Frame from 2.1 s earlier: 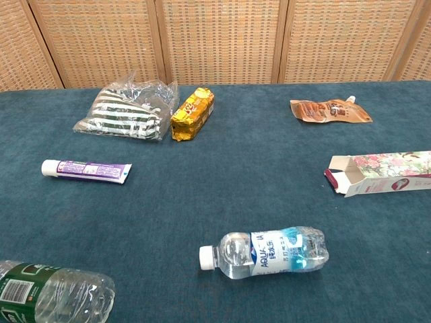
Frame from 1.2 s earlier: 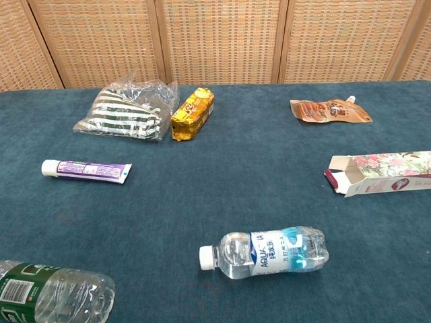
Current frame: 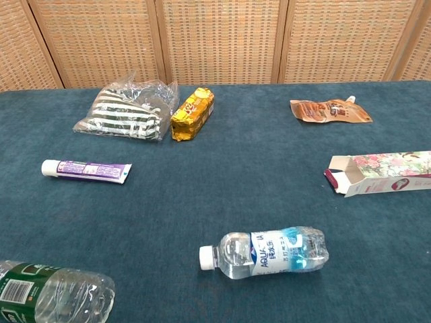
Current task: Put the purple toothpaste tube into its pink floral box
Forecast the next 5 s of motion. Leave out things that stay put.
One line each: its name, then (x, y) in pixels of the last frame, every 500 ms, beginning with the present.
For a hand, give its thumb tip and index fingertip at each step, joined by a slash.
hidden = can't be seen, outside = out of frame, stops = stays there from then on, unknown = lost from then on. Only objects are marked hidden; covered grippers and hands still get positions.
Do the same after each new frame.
purple toothpaste tube: (86, 171) (86, 171) (86, 171) (86, 171) (84, 172) (86, 149) (73, 111) (61, 90) (59, 91) (64, 99) (65, 101)
left robot hand: outside (17, 159)/(37, 132) (33, 165)/(53, 139) (60, 175)/(79, 151) (70, 183)/(78, 164) (76, 161)/(78, 143) (64, 125)/(63, 104) (53, 104)/(49, 81) (51, 106)/(48, 83) (55, 113)/(53, 90) (56, 115)/(54, 93)
right robot hand: outside outside outside outside outside outside outside (425, 151)/(403, 91) (402, 179)/(366, 123) (406, 184)/(379, 142) (403, 186)/(389, 152)

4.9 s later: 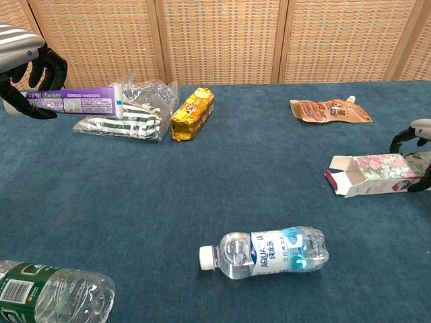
purple toothpaste tube: (65, 102) (67, 98) (82, 93) (99, 99) (108, 107) (130, 123) (155, 138) (176, 139) (186, 141) (170, 140) (164, 147)
pink floral box: (397, 173) (375, 155) (348, 141) (332, 141) (321, 146) (313, 156) (306, 160) (298, 160) (294, 158) (296, 159) (294, 162)
left robot hand: (56, 116)/(54, 94) (58, 112)/(55, 89) (72, 109)/(71, 83) (85, 116)/(90, 88) (91, 122)/(102, 93) (112, 137)/(123, 108) (137, 151)/(145, 123) (158, 153)/(163, 125) (169, 160)/(172, 131) (153, 159)/(159, 129) (147, 165)/(155, 135)
right robot hand: (409, 190)/(393, 155) (378, 172)/(374, 137) (353, 161)/(345, 122) (337, 162)/(329, 121) (327, 170)/(317, 127) (319, 178)/(308, 136) (313, 183)/(301, 139) (306, 183)/(294, 139) (303, 185)/(291, 137) (304, 186)/(293, 138) (303, 190)/(291, 141)

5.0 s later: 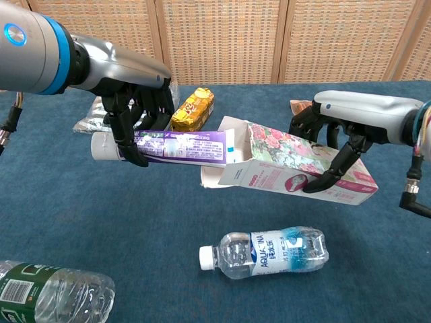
purple toothpaste tube: (164, 147) (182, 157) (186, 157) (189, 141) (203, 100) (208, 66) (216, 50) (234, 31) hidden hidden hidden
pink floral box: (294, 162) (285, 165) (281, 173) (276, 161) (265, 125) (263, 96) (276, 76) (308, 53) (360, 34) (409, 13) (430, 13)
left robot hand: (147, 165)/(155, 135) (166, 177)/(171, 145) (169, 172)/(171, 142) (172, 152)/(171, 125) (184, 108)/(187, 83) (185, 73)/(196, 48) (176, 65)/(192, 27) (163, 46)/(185, 0) (132, 38)/(159, 0) (120, 38)/(148, 0) (119, 42)/(147, 0)
right robot hand: (303, 190)/(291, 141) (296, 194)/(282, 144) (292, 201)/(278, 151) (286, 190)/(274, 139) (272, 152)/(269, 101) (268, 119)/(273, 71) (278, 96)/(290, 53) (306, 70)/(321, 35) (351, 48)/(366, 21) (395, 22)/(406, 0) (426, 3)/(430, 0)

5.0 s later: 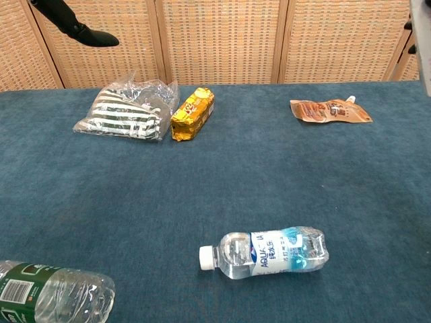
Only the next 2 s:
pink floral box: (430, 13) (415, 84) (426, 149) (429, 182) (430, 196)
left robot hand: (119, 42)/(147, 0) (92, 69)/(125, 0) (62, 101)/(100, 2) (39, 126)/(74, 22) (20, 137)/(52, 32)
right robot hand: (426, 3)/(430, 0) (420, 107)/(430, 64) outside outside outside

